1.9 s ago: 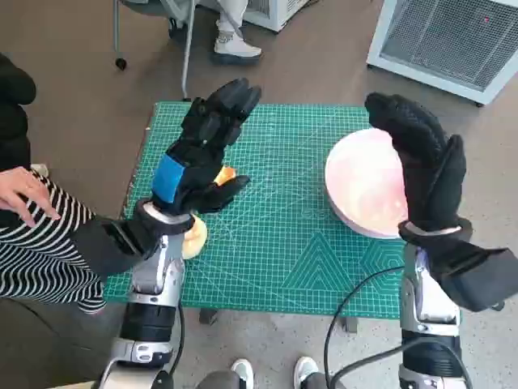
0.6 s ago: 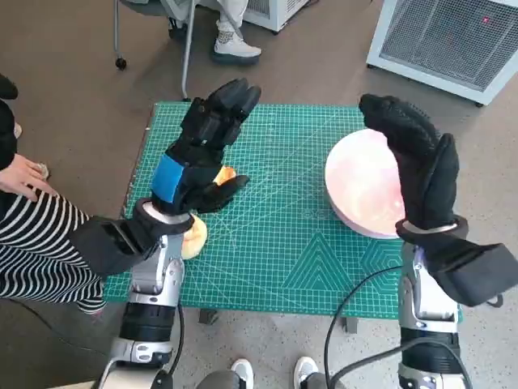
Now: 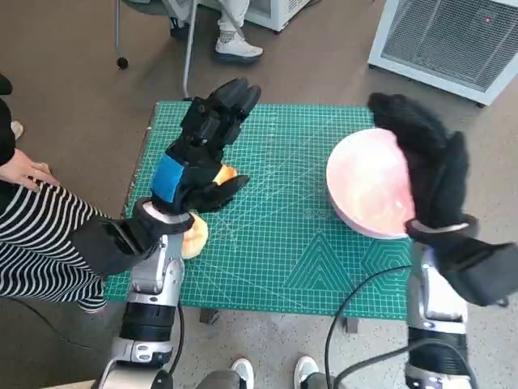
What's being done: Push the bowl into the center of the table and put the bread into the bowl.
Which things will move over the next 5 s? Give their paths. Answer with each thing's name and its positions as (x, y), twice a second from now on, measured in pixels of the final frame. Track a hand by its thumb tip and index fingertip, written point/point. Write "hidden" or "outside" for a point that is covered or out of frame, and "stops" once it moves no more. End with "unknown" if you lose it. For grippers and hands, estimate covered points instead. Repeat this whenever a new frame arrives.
pink bowl: (386, 183) (386, 183) (386, 183) (386, 183) (383, 183) (365, 185) (344, 189) (316, 190) (306, 190) (295, 190) (295, 190)
left robot hand: (246, 178)/(257, 89) (241, 177)/(250, 89) (241, 176)/(248, 90) (237, 175)/(243, 90) (229, 174)/(234, 89) (223, 177)/(226, 92) (216, 182)/(216, 99) (210, 184)/(209, 102) (209, 188)/(207, 105) (208, 191)/(205, 107) (221, 184)/(220, 97)
right robot hand: (458, 135)/(373, 100) (516, 130)/(468, 94) (516, 141)/(497, 109) (516, 143)/(503, 124) (508, 139)/(473, 130) (481, 133)/(443, 127) (450, 126)/(413, 122) (421, 119)/(384, 115) (414, 116)/(376, 112) (408, 113)/(368, 109) (416, 123)/(364, 108)

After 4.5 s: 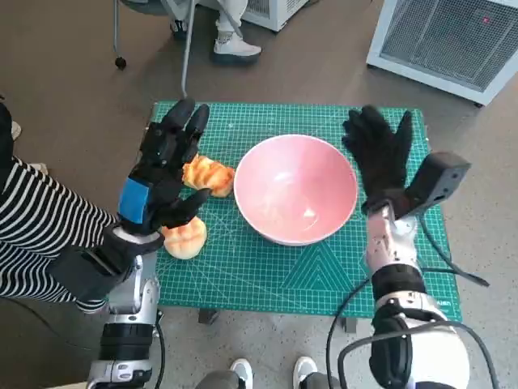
left robot hand: (208, 191)/(205, 107) (221, 184)/(220, 97) (233, 177)/(236, 87) (246, 170)/(251, 77) (228, 170)/(228, 78) (197, 166)/(200, 85) (190, 177)/(203, 108) (196, 185)/(216, 131) (203, 188)/(222, 146) (206, 190)/(220, 155) (206, 192)/(219, 162)
right robot hand: (408, 113)/(368, 109) (416, 123)/(364, 108) (424, 133)/(359, 107) (431, 143)/(355, 106) (428, 140)/(351, 105) (430, 140)/(354, 105) (433, 141)/(358, 106) (437, 141)/(362, 105) (441, 141)/(366, 104) (443, 144)/(368, 108) (444, 148)/(369, 110)

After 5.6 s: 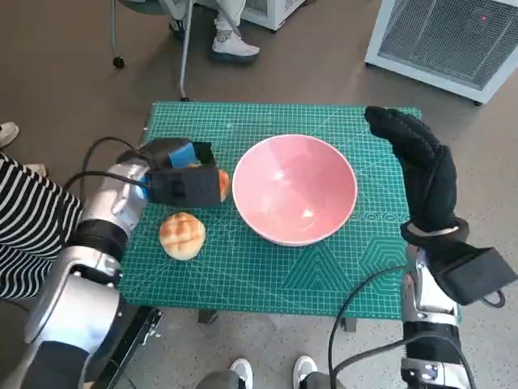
long bread roll: (202, 177) (193, 138) (211, 107) (237, 104) (275, 142) (295, 179) (300, 196) stops
left robot hand: (198, 190)/(213, 163) (182, 154)/(206, 120) (197, 125)/(220, 83) (220, 121)/(246, 79) (255, 156)/(288, 122) (275, 187)/(314, 160) (268, 191)/(313, 150) (248, 181)/(301, 124) (184, 183)/(229, 111) (159, 221)/(204, 155) (162, 245)/(208, 186)
right robot hand: (444, 148)/(369, 112) (439, 149)/(365, 113) (442, 149)/(368, 112) (445, 151)/(370, 114) (447, 156)/(372, 119) (451, 160)/(375, 122) (453, 160)/(377, 121) (451, 161)/(375, 123) stops

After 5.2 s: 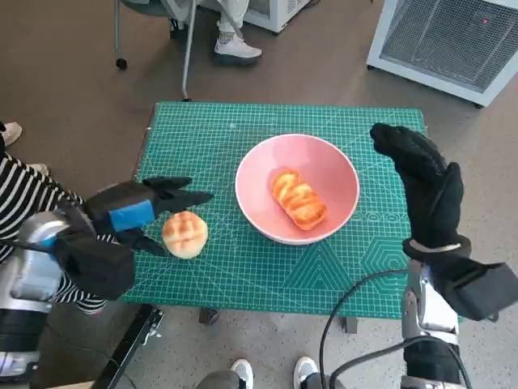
round bread bun: (183, 236) (184, 234) (185, 232) (182, 229) (182, 210) (210, 165) (254, 163) (284, 176) (278, 188) (275, 196) (273, 203)
left robot hand: (164, 253)/(211, 196) (171, 253)/(213, 205) (177, 253)/(215, 214) (178, 249)/(211, 220) (176, 230)/(209, 203) (204, 188)/(241, 156) (245, 183)/(287, 157) (271, 190)/(317, 169) (266, 193)/(314, 152) (264, 191)/(316, 130) (262, 187)/(314, 108)
right robot hand: (453, 165)/(375, 129) (454, 166)/(375, 129) (455, 166)/(376, 130) (455, 165)/(377, 130) (457, 165)/(378, 129) (457, 165)/(378, 130) (463, 167)/(382, 131) (471, 170)/(389, 131) (474, 168)/(392, 128) (475, 165)/(393, 126) (479, 160)/(395, 120)

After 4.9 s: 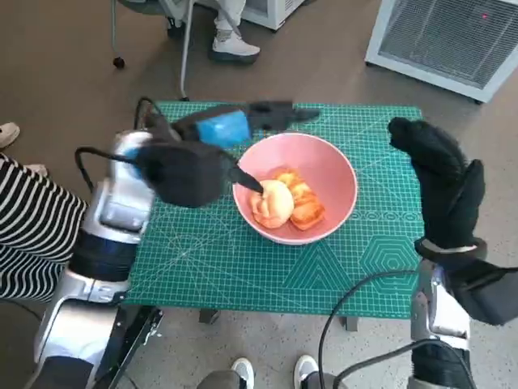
left robot hand: (261, 190)/(317, 113) (263, 175)/(302, 92) (264, 161)/(287, 71) (265, 147)/(271, 49) (261, 148)/(268, 52) (260, 149)/(267, 54) (259, 150)/(267, 55) (258, 151)/(266, 54) (259, 152)/(267, 58) stops
right robot hand: (477, 163)/(393, 124) (488, 146)/(400, 103) (500, 129)/(406, 82) (512, 112)/(412, 62) (506, 108)/(407, 61) (499, 105)/(403, 60) (498, 105)/(402, 61) (494, 105)/(402, 63) (492, 107)/(401, 65) (489, 108)/(400, 66) (485, 107)/(396, 68)

